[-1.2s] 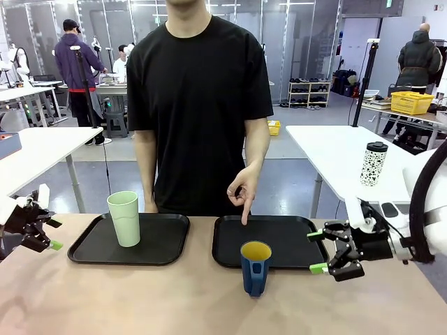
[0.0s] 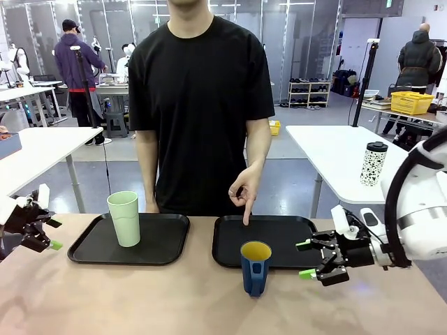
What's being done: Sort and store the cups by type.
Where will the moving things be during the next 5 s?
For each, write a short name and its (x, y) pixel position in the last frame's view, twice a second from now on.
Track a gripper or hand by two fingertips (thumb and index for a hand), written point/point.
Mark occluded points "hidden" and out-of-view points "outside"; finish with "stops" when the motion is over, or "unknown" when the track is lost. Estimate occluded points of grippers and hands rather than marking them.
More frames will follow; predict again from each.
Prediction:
blue mug with yellow interior: (256, 268) (256, 268) (256, 268) (256, 268) (256, 268) (256, 268) (255, 268) (255, 267) (253, 262) (255, 250) (261, 238)
hand on the right: (231, 195)/(246, 225) (230, 195)/(245, 224) (229, 195)/(243, 224) (230, 195)/(244, 224) (230, 195)/(244, 224) (230, 195)/(244, 225) (230, 195)/(245, 225) (230, 195)/(242, 219) (232, 199)/(237, 206) (250, 218)/(254, 229) (250, 219)/(255, 230)
robot's right gripper: (297, 250)/(300, 275) (282, 253)/(285, 276) (269, 254)/(274, 277) (264, 257)/(270, 281) (258, 260)/(265, 284) (251, 259)/(257, 283) (244, 259)/(251, 282) (242, 264)/(246, 280) (242, 261)/(247, 278) (244, 245)/(248, 263) (247, 241)/(250, 259)

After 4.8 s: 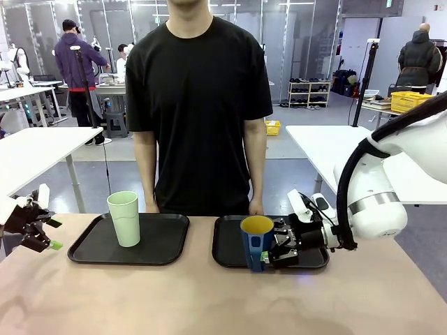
blue mug with yellow interior: (257, 242) (266, 232) (273, 221) (278, 208) (277, 212) (276, 219) (274, 226) stops
robot's right gripper: (247, 240)/(250, 258) (249, 239)/(253, 257) (267, 215)/(269, 230) (269, 204)/(271, 218) (268, 207)/(270, 220) (266, 218)/(268, 230) (265, 224)/(267, 236) (268, 224)/(269, 239) (274, 225)/(275, 240) (292, 227)/(292, 242) (305, 224)/(303, 240)

